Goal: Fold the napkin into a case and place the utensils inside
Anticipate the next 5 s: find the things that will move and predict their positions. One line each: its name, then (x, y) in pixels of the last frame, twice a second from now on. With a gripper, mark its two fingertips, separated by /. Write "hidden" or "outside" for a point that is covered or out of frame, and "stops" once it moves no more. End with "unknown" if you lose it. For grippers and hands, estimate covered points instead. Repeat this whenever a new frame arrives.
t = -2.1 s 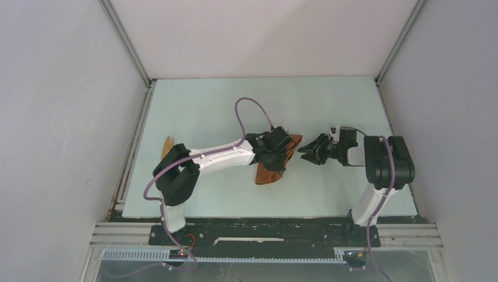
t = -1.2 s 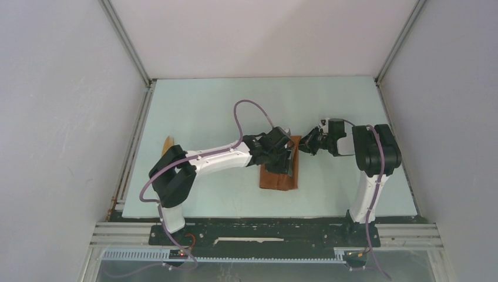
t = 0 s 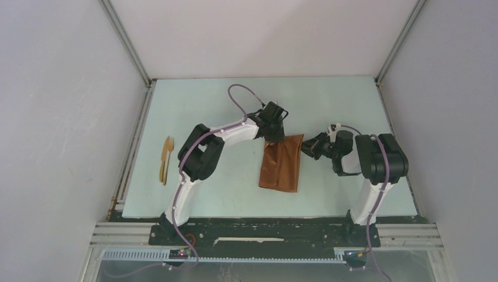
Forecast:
robot's left gripper: (278, 140)/(284, 139) (281, 140)/(291, 138) (289, 139)/(301, 139) (293, 140)/(304, 141) (294, 141)/(296, 142) (297, 142)/(302, 143) (296, 147)/(308, 149) (289, 166)/(305, 171) (301, 180)/(316, 190) (298, 182)/(310, 190) (299, 182)/(306, 187)
robot's right gripper: (296, 144)/(296, 144) (298, 139)/(298, 139) (299, 143)/(299, 143) (298, 143)/(298, 143) (302, 141)/(302, 141) (304, 143)/(304, 143) (308, 146)/(308, 146) stops

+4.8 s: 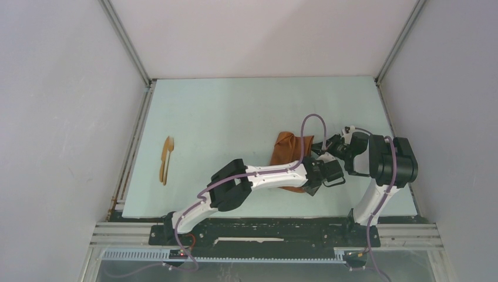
robot's left gripper: (299, 183)/(307, 188) (301, 184)/(301, 184) (294, 183)/(294, 183) (297, 185)/(297, 185) (298, 185)/(298, 185) (298, 182)/(298, 182) (299, 183)/(299, 183) (301, 185)/(301, 185) (311, 183)/(311, 183) (308, 188)/(308, 188) (301, 186)/(301, 186)
robot's right gripper: (309, 146)/(309, 146) (308, 144)/(308, 144) (309, 146)/(309, 146) (310, 146)/(310, 150) (313, 146)/(316, 156) (305, 145)/(310, 158) (308, 151)/(309, 153) (308, 151)/(308, 151) (314, 148)/(314, 148) (306, 148)/(306, 148) (296, 148)/(296, 148)

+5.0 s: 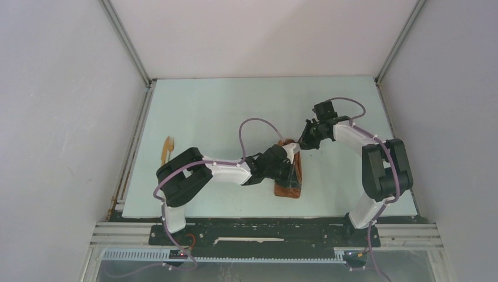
brown cloth napkin: (288, 169) (284, 171) (281, 172) (278, 172) (276, 173) (274, 173) stops
robot's left gripper: (300, 186)/(300, 186) (295, 187)/(295, 187) (288, 189)/(288, 190) (277, 186)/(283, 190) (256, 177)/(262, 176) (265, 170)/(268, 169) (262, 170)/(267, 169) (250, 169)/(267, 168) (256, 165)/(267, 164) stops
robot's right gripper: (295, 148)/(295, 148) (287, 148)/(287, 148) (281, 152)/(281, 152) (276, 151)/(276, 151) (273, 152)/(273, 152) (270, 153)/(270, 153) (264, 156)/(264, 156) (261, 155)/(262, 156) (260, 156)/(261, 156) (257, 148)/(269, 154) (260, 146)/(270, 151)

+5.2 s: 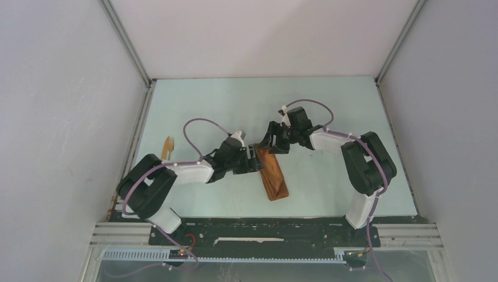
robot's left gripper: (249, 168)/(263, 166) (227, 167)/(242, 163) (224, 173)/(239, 169) (224, 173)/(239, 169) (223, 173)/(238, 168) (223, 172)/(237, 168) (222, 172)/(237, 167) (222, 172)/(237, 168) (222, 173)/(236, 168) (232, 168)/(244, 164) (254, 156)/(260, 155)

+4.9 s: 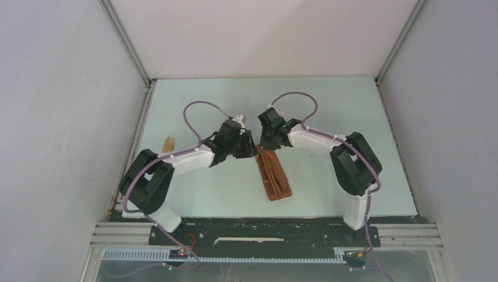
robot's right gripper: (264, 148)/(264, 148) (266, 148)/(266, 148) (267, 149)/(267, 149) (266, 148)/(266, 148) (267, 147)/(267, 147) (266, 147)/(266, 147) (267, 149)/(267, 149) (266, 149)/(266, 149) (265, 155)/(265, 155) (259, 157)/(259, 157) (258, 155)/(259, 155)

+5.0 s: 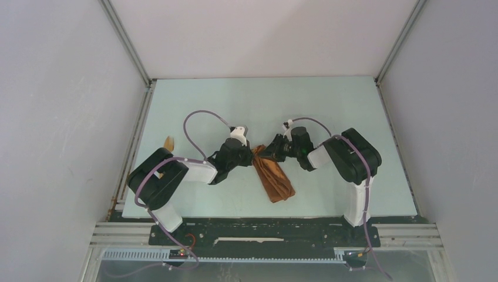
robot's left gripper: (254, 154)/(254, 154) (255, 154)/(255, 154) (251, 153)/(251, 153) (250, 155)/(250, 155) (251, 155)/(251, 155) (249, 156)/(249, 156) (239, 156)/(247, 154) (241, 167)/(246, 164) (244, 164)/(248, 162) (245, 164)/(248, 162) (239, 166)/(245, 162)
robot's right gripper: (258, 155)/(259, 155) (256, 155)/(256, 155) (249, 154)/(249, 155) (257, 152)/(258, 153) (252, 153)/(252, 153) (249, 155)/(250, 155) (254, 155)/(258, 154) (255, 159)/(259, 156) (255, 159)/(255, 159) stops

